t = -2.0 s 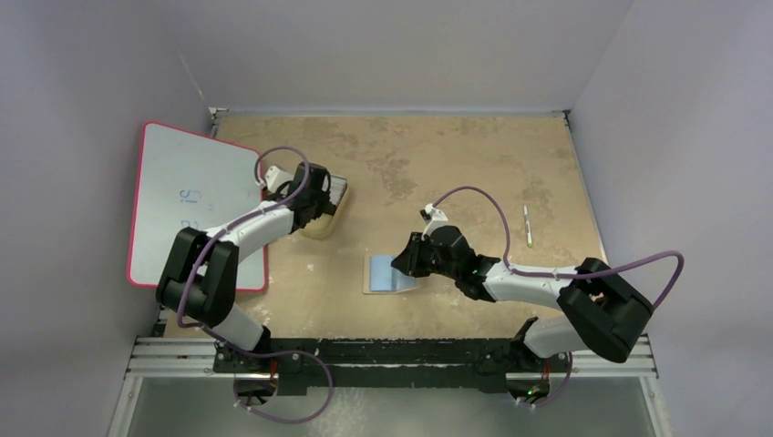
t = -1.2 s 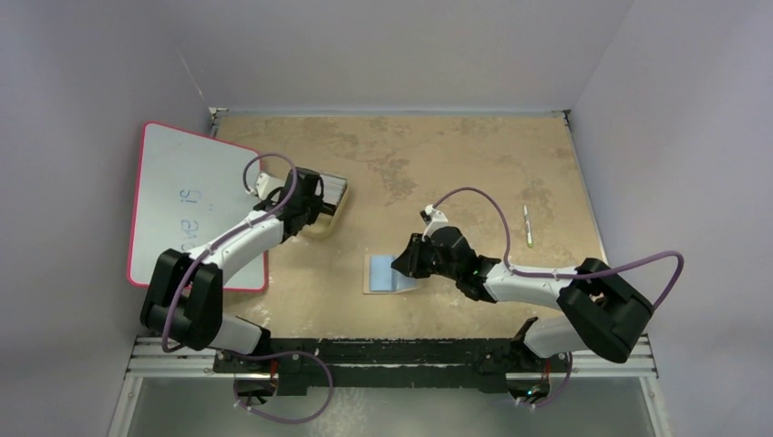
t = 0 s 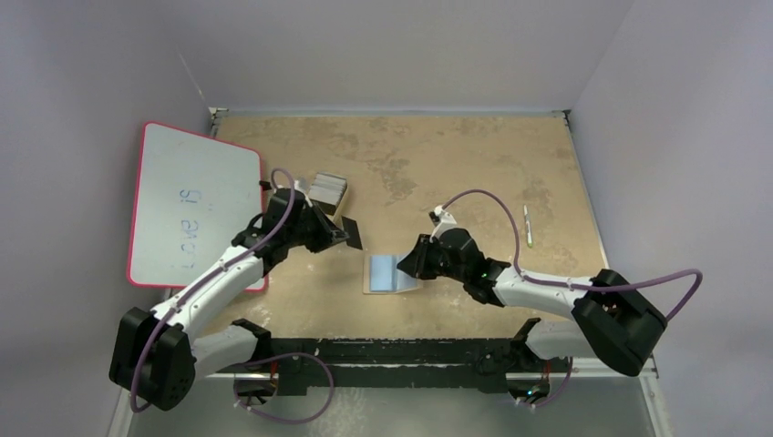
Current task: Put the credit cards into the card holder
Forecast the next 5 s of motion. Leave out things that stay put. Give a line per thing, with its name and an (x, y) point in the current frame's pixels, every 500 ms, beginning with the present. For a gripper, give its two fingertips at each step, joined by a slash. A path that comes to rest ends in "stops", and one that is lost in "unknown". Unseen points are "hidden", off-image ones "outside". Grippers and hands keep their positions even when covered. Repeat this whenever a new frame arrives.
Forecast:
black credit card: (351, 233) (373, 263) (381, 268) (389, 268) (388, 270) (387, 268) stops
robot's left gripper: (347, 236)/(348, 236) (366, 266)/(367, 265) (374, 270)/(375, 269) (380, 272)/(381, 271) (379, 274)/(380, 274) (380, 272)/(381, 272) (380, 267)/(381, 266) stops
robot's right gripper: (398, 265)/(401, 265) (408, 267)/(410, 267) (412, 272)/(415, 272) stops

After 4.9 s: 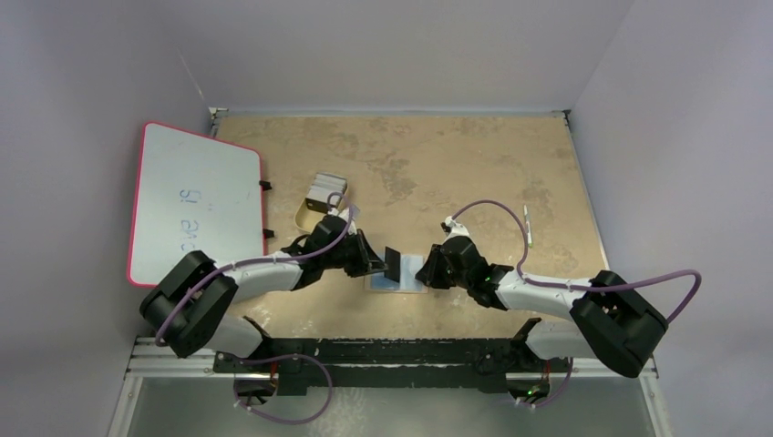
robot's left gripper: (386, 267)/(387, 267) (386, 272)/(387, 272) (386, 275)/(387, 274) (386, 272)/(387, 271) (386, 273)/(387, 272) (385, 277)/(386, 276) (390, 274)/(391, 274) (384, 267)/(393, 264) (386, 265)/(396, 262) (395, 266)/(405, 263) (402, 260)/(412, 257)

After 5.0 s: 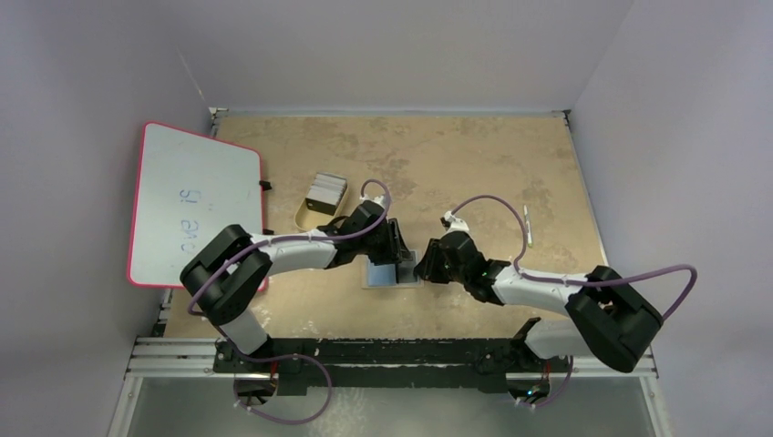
robot's left gripper: (402, 259)/(411, 257) (392, 250)/(409, 246) (392, 257)/(409, 252) (400, 258)/(415, 253) (389, 249)/(410, 243) (321, 210)/(344, 198) (285, 201)/(297, 189) (306, 209)/(317, 196) (316, 206)/(325, 195) stops
robot's right gripper: (415, 269)/(421, 269) (418, 267)/(425, 267) (419, 269)/(427, 269) (418, 268)/(424, 269) (418, 263)/(426, 263) (422, 252)/(437, 252) stops

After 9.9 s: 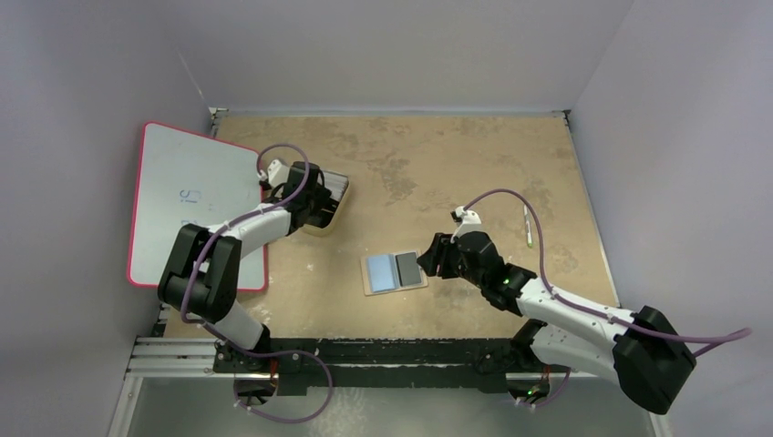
black credit card: (325, 206) (325, 205) (325, 205) (325, 204) (331, 202) (344, 207) (364, 226) (384, 244) (386, 244) (386, 244) (395, 248)
robot's left gripper: (322, 198)/(327, 191) (323, 197)/(326, 192) (324, 196)/(327, 192) (325, 195)/(327, 192) (332, 204)/(333, 203) (338, 208)/(339, 207) (359, 232)/(360, 232) (380, 248)/(380, 248) (380, 250)/(380, 250) (380, 247)/(381, 247) (357, 238)/(373, 235)
robot's right gripper: (418, 259)/(433, 258) (418, 259)/(432, 258) (418, 259)/(432, 258) (418, 259)/(433, 258) (412, 259)/(424, 257) (389, 236)/(401, 233) (388, 218)/(397, 213) (376, 229)/(381, 224) (388, 219)/(393, 214) (390, 233)/(391, 233) (399, 236)/(399, 236)

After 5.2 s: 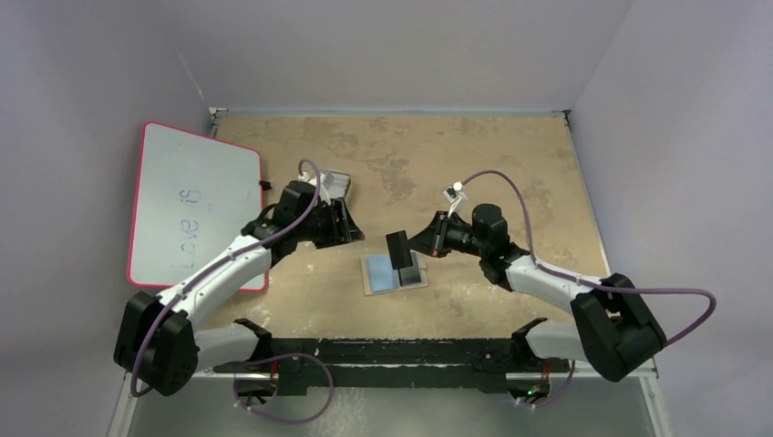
black credit card: (399, 250) (401, 256) (399, 262) (395, 269) (396, 274) (403, 274) (409, 267) (410, 270) stops
robot's left gripper: (348, 240)/(363, 236) (351, 266)/(359, 264) (356, 267)/(360, 266) (358, 270)/(361, 268) (359, 279)/(363, 277) (367, 282)/(371, 280) (368, 282)/(371, 279) (369, 281)/(373, 279) stops
robot's right gripper: (404, 243)/(404, 243) (405, 248)/(405, 248) (403, 255)/(403, 255) (403, 262)/(403, 262) (401, 265)/(401, 265) (407, 267)/(407, 267) (416, 260)/(416, 260) (417, 263)/(417, 263) (418, 264)/(418, 264) (415, 266)/(415, 266) (417, 270)/(417, 270)

